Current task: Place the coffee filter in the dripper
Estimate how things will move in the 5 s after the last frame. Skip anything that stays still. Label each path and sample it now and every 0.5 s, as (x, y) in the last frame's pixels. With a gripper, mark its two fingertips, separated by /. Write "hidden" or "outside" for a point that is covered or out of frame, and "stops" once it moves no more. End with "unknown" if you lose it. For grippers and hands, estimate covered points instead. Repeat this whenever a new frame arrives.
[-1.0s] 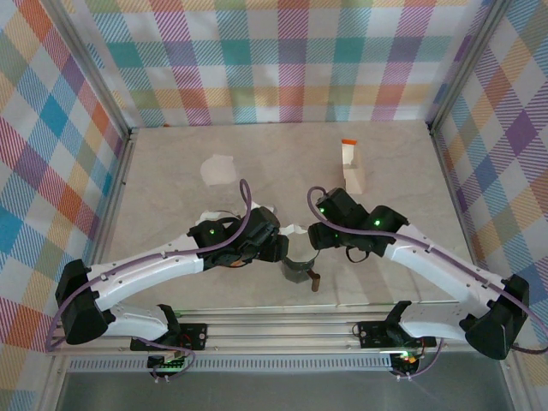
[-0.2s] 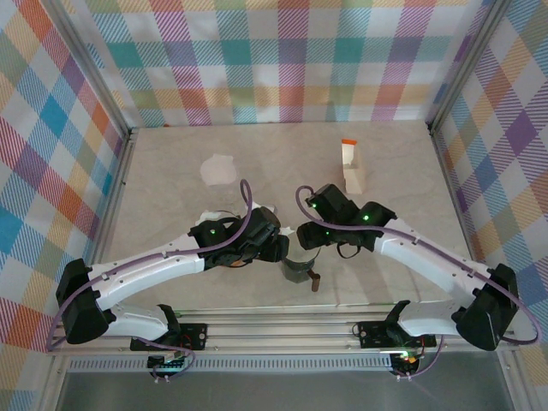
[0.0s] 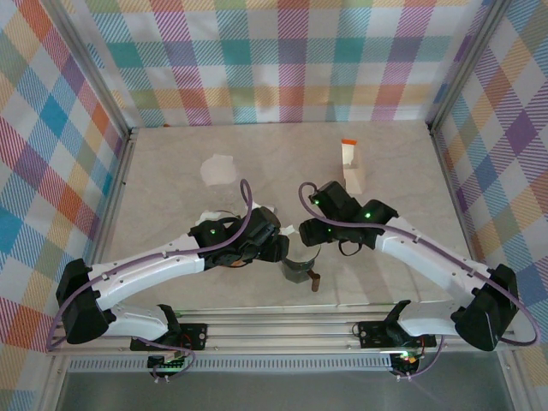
amber carafe with dripper and filter: (222, 237) (222, 237) (222, 237) (222, 237) (222, 237) (222, 237) (224, 237) (228, 237) (236, 237) (253, 237) (253, 237)
robot's left gripper: (262, 241)/(282, 244) (261, 241)/(283, 245) (263, 237)/(286, 240) (237, 211)/(271, 213) (156, 210)/(181, 196) (184, 255)/(193, 243) (192, 256)/(200, 244) (201, 255)/(208, 245) (210, 254)/(218, 244) (226, 254)/(235, 245) (197, 252)/(216, 233)
robot's right gripper: (306, 233)/(328, 225) (312, 225)/(336, 218) (315, 228)/(340, 221) (318, 227)/(348, 220) (320, 231)/(350, 224) (325, 233)/(355, 225) stops

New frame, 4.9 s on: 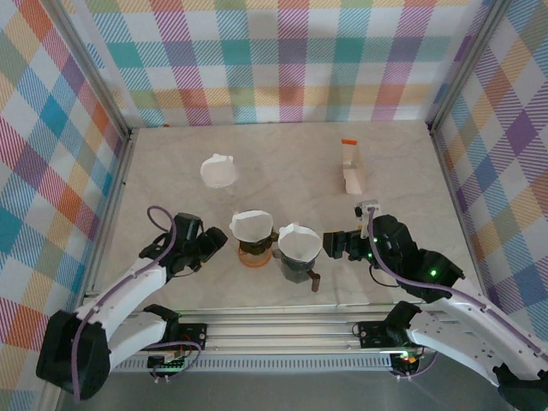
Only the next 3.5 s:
robot's left gripper: (206, 255)/(222, 240) (163, 215)/(191, 197) (153, 204)/(185, 194) (160, 207)/(190, 200) (166, 205)/(194, 199) stops
robot's right gripper: (327, 234)/(357, 228) (333, 230)/(365, 226) (335, 234)/(367, 230) (335, 235)/(367, 231) (337, 230)/(370, 227) (360, 207)/(393, 206) (358, 204)/(387, 201) (363, 197)/(392, 197)

